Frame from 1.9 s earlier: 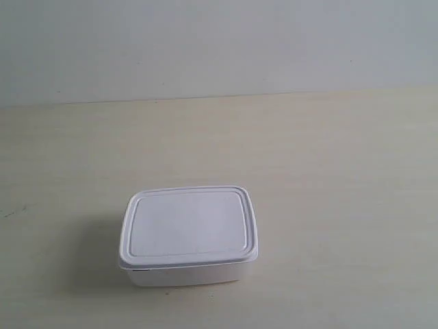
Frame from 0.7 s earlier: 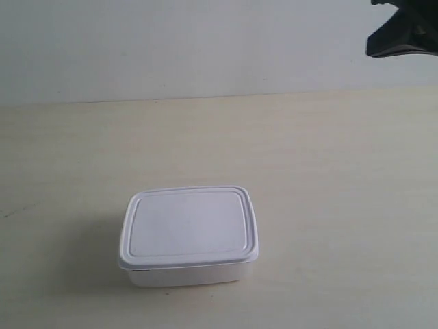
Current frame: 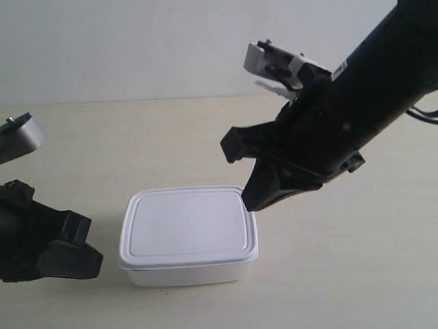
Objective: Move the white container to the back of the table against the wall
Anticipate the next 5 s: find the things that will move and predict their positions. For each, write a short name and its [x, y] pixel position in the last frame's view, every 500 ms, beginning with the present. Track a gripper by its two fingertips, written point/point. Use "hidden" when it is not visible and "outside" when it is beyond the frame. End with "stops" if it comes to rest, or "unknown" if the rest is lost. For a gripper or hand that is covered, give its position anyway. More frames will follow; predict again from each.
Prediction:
white lidded container: [189, 235] [189, 235] [189, 235] [189, 235] [193, 230] [195, 214] [194, 193] [196, 165] [195, 149] [187, 139] [189, 129]
robot's left gripper: [99, 267]/[100, 267] [134, 283]/[135, 283] [144, 305]/[145, 305] [144, 305]/[146, 305] [146, 288]/[148, 288] [165, 269]/[166, 269] [164, 240]/[166, 240] [171, 202]/[172, 203] [181, 182]/[183, 182] [157, 162]/[159, 162] [167, 152]/[168, 152]
robot's right gripper: [245, 205]/[245, 205] [248, 261]/[249, 261] [237, 290]/[238, 290] [239, 294]/[239, 294] [239, 282]/[240, 282] [243, 269]/[243, 269] [221, 225]/[222, 225] [212, 185]/[212, 186] [211, 168]/[211, 168] [203, 162]/[203, 162] [197, 148]/[198, 148]

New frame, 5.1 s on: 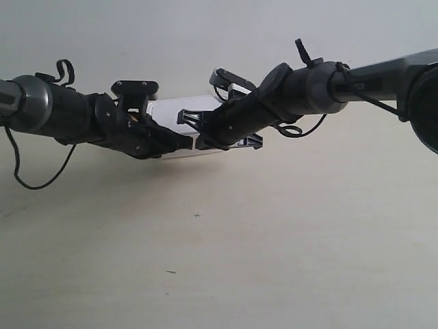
white lidded container: [190, 127] [198, 119] [197, 114] [194, 109] [192, 105] [192, 105] [195, 102] stops
robot's left gripper: [171, 150]/[172, 150] [182, 141]/[183, 141] [188, 135]/[189, 135] [180, 121]/[181, 122] [182, 119]/[183, 119] [182, 124]/[183, 124] [184, 109]/[184, 109] [184, 113]/[185, 113] [178, 109]/[179, 109] [121, 79]/[123, 79] [4, 109]/[5, 109]
robot's right gripper: [197, 146]/[198, 146] [214, 134]/[214, 134] [214, 119]/[215, 119] [211, 122]/[211, 122] [212, 121]/[212, 121] [221, 132]/[221, 132] [276, 98]/[277, 98] [276, 99]/[277, 99] [276, 104]/[276, 104] [289, 80]/[289, 80] [367, 115]/[368, 115]

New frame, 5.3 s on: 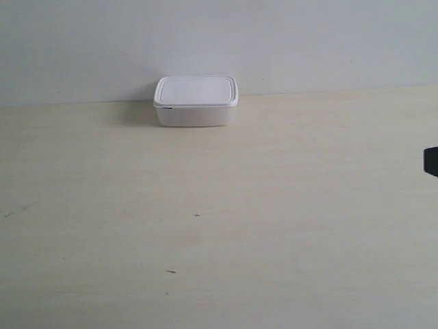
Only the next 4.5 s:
robot's right gripper: [424, 162]/[425, 162] outside outside outside outside outside stops

